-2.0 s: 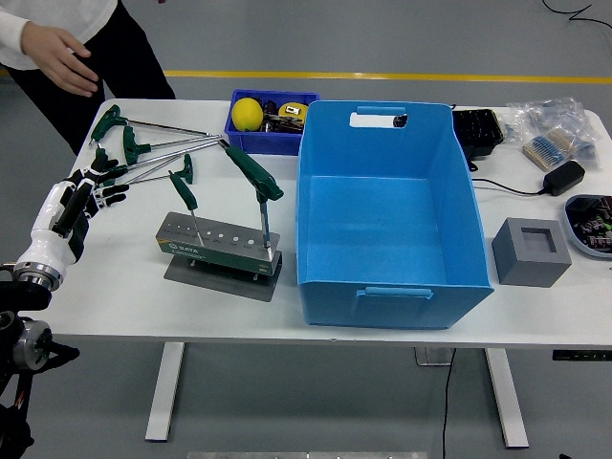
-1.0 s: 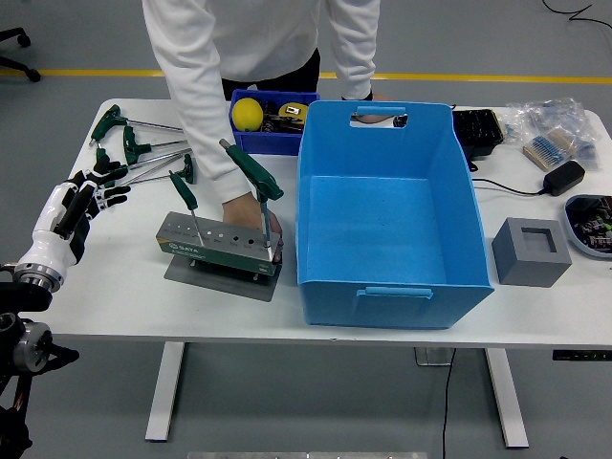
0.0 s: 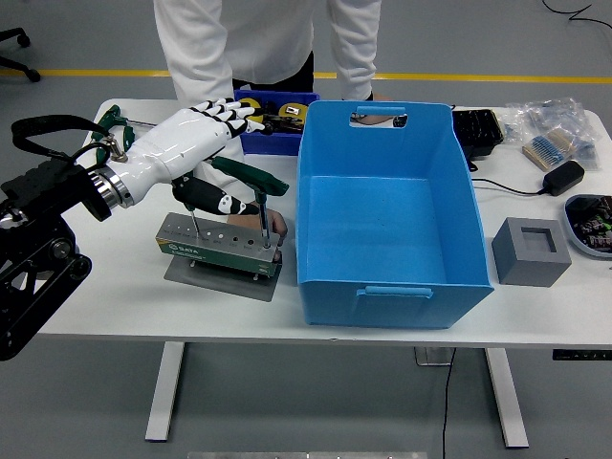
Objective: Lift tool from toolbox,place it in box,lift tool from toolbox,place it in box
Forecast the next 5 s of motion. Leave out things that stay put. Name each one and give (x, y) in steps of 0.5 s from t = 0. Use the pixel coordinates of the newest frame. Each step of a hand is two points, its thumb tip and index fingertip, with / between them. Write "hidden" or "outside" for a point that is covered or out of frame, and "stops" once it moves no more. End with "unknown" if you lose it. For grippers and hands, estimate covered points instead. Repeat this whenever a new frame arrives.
large green T-handle hex key: (253, 191) (253, 191) (253, 191) (253, 191) (252, 191) (251, 188) (256, 185) (274, 160) (324, 133) (366, 157) (349, 201)
small green T-handle hex key: (187, 201) (187, 201) (187, 201) (187, 201) (187, 201) (186, 202) (191, 203) (204, 206) (207, 203) (202, 201) (200, 201)
gray metal tool rack: (221, 254) (221, 254) (221, 254) (221, 254) (221, 255) (221, 256) (224, 257) (234, 260) (234, 259) (228, 255) (227, 256)
white and black robot hand: (257, 210)/(264, 127) (271, 221)/(285, 150) (280, 229)/(285, 178) (283, 227)/(274, 176) (277, 225)/(265, 175) (278, 217)/(261, 171) (284, 197)/(262, 160) (304, 161)/(277, 121) (358, 131)/(329, 81) (398, 156)/(375, 108) (386, 188)/(375, 147)
human hand on the left: (284, 240)/(275, 261) (284, 240)/(275, 261) (284, 240)/(275, 261) (284, 240)/(275, 261) (282, 240)/(275, 261) (283, 241)/(274, 262) (286, 243)/(279, 263) (287, 240)/(280, 256) (282, 235)/(273, 245) (259, 218)/(247, 230) (233, 205)/(215, 219)
human hand on the right: (355, 118)/(375, 125) (355, 118)/(375, 125) (355, 118)/(375, 125) (355, 118)/(375, 125) (355, 118)/(375, 125) (355, 118)/(375, 125) (355, 118)/(375, 125) (355, 118)/(375, 125) (358, 117)/(380, 124) (363, 114)/(389, 124) (365, 111)/(392, 123)

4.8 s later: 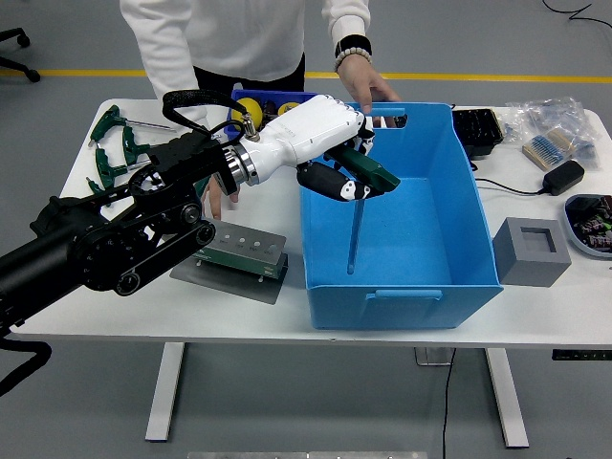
large green T-handle hex key: (360, 189) (332, 219) (316, 237) (322, 227) (357, 225) (395, 247) stops
small green T-handle hex key: (202, 201) (198, 201) (196, 200) (195, 200) (195, 200) (195, 201) (193, 205) (191, 204) (192, 200) (193, 189) (195, 174)
white and black robot hand: (383, 190)/(366, 153) (389, 184)/(388, 137) (358, 178)/(365, 126) (284, 185)/(283, 145) (247, 211)/(235, 186) (235, 227)/(214, 209) (226, 235)/(200, 217) (223, 234)/(196, 215) (225, 228)/(195, 211) (229, 214)/(197, 196) (231, 190)/(199, 173)
human hand on the left: (235, 201)/(217, 219) (229, 212)/(212, 220) (228, 220)/(212, 223) (232, 223)/(216, 227) (234, 223)/(216, 228) (235, 223)/(217, 229) (234, 223)/(215, 228) (229, 223)/(209, 225) (224, 209)/(205, 220) (171, 134)/(147, 146) (102, 44)/(80, 46)
human hand on the right: (366, 111)/(391, 124) (363, 112)/(393, 121) (356, 157)/(378, 173) (350, 219)/(354, 244) (362, 212)/(367, 226) (376, 215)/(388, 227) (375, 224)/(392, 236) (376, 222)/(396, 236) (376, 214)/(401, 229) (368, 164)/(394, 181) (283, 67)/(299, 82)

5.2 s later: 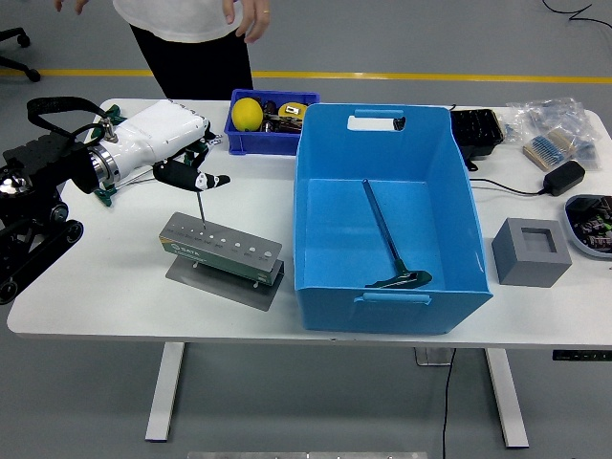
small green T-handle hex key: (195, 167) (197, 157) (230, 117) (312, 178) (340, 240) (353, 252) (358, 257) stops
white and black robot hand: (230, 179)/(199, 163) (230, 164)/(199, 149) (267, 124)/(230, 109) (352, 176)/(328, 154) (362, 207)/(355, 171) (321, 175)/(327, 110) (221, 151)/(218, 104) (84, 169)/(103, 171) (49, 134)/(84, 138) (57, 131)/(95, 135) (60, 128)/(99, 133)
human hand on the right: (229, 22)/(239, 35) (137, 53)/(145, 60) outside outside outside outside outside outside outside outside outside

